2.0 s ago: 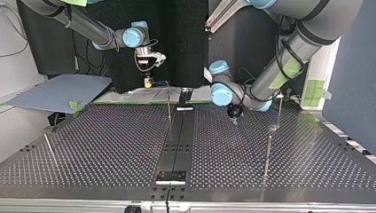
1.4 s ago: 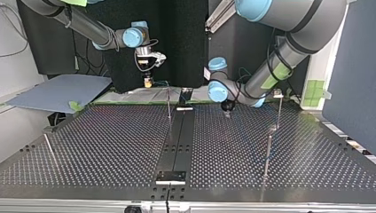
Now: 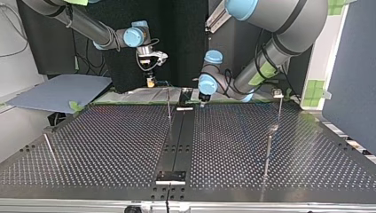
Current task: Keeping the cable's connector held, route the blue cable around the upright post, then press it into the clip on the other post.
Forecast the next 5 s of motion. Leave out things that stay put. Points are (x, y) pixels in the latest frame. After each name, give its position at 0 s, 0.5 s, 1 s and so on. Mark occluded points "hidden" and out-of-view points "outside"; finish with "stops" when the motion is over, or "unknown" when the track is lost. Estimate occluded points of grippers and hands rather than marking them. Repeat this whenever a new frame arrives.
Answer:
robot's left gripper: (203, 102) (193, 97) (189, 93) (181, 92) (178, 92) (179, 95) (180, 95) (178, 94) (177, 95) stops
robot's right gripper: (152, 83) (152, 83) (153, 83) (154, 83) (155, 83) (155, 83) (155, 83) (153, 82) (150, 85) (148, 86) (145, 91)

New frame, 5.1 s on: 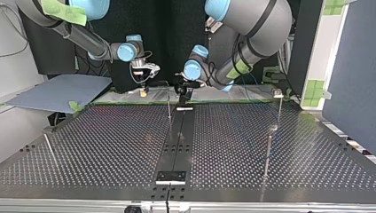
robot's left gripper: (176, 96) (178, 97) (178, 101) (178, 102) (179, 100) (179, 104) (181, 107) (184, 108) (186, 105) (184, 103) (174, 99)
robot's right gripper: (144, 92) (142, 95) (138, 98) (135, 100) (136, 97) (134, 100) (132, 103) stops

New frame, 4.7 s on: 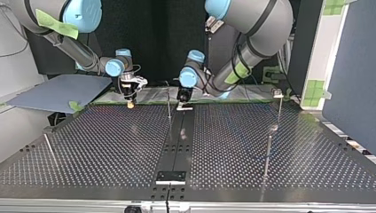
robot's left gripper: (179, 103) (173, 96) (174, 91) (172, 91) (170, 92) (168, 91) (166, 90) (159, 83) (170, 89) (184, 84) (195, 74)

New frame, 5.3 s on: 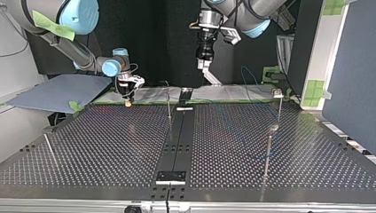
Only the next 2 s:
robot's left gripper: (202, 68) (212, 59) stops

